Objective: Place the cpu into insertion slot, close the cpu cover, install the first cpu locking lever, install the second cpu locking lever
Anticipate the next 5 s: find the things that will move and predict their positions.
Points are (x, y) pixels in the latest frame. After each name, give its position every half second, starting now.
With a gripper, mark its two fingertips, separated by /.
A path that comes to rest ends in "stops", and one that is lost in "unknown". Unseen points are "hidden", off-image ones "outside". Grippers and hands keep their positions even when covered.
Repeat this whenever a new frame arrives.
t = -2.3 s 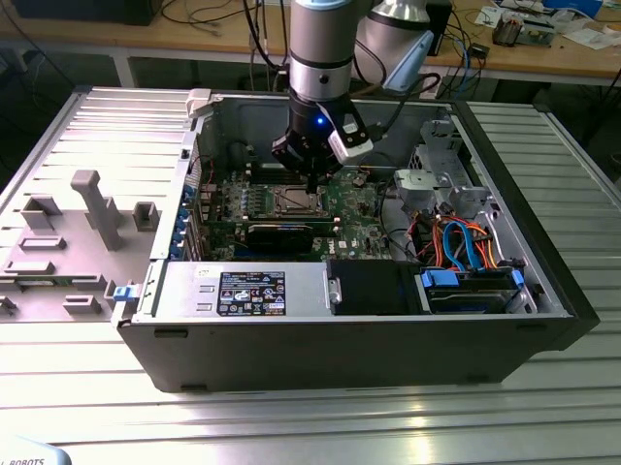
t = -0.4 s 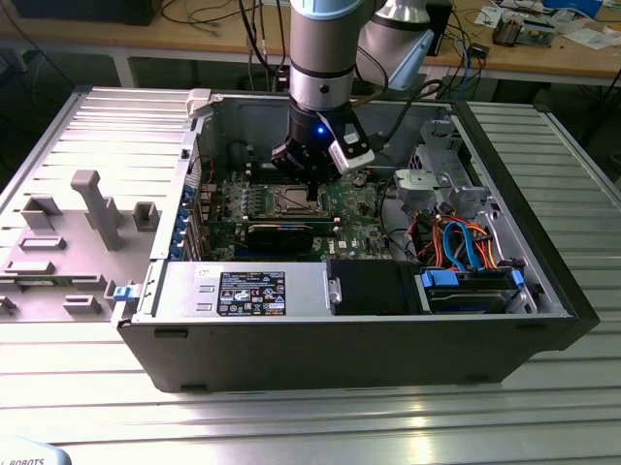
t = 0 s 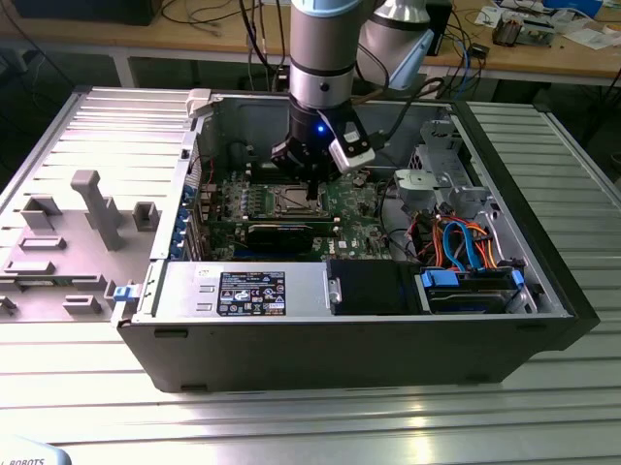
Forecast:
gripper: (312, 196)/(312, 196) (308, 198)/(308, 198) (308, 198)/(308, 198) (308, 198)/(308, 198) (308, 198)/(308, 198) (306, 197)/(305, 197) (305, 200)/(304, 200) (302, 203)/(301, 203) (297, 204)/(297, 204) (292, 206)/(292, 206) (287, 206)/(287, 206)

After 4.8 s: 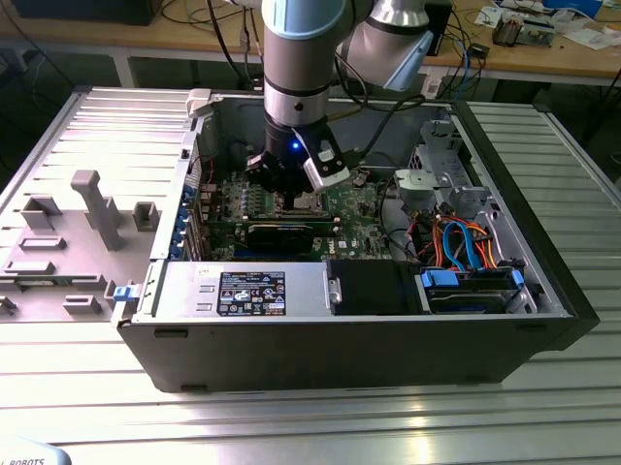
gripper: (289, 206)/(289, 206) (285, 207)/(285, 207) (283, 208)/(283, 208) (280, 208)/(280, 208) (279, 210)/(279, 210) stops

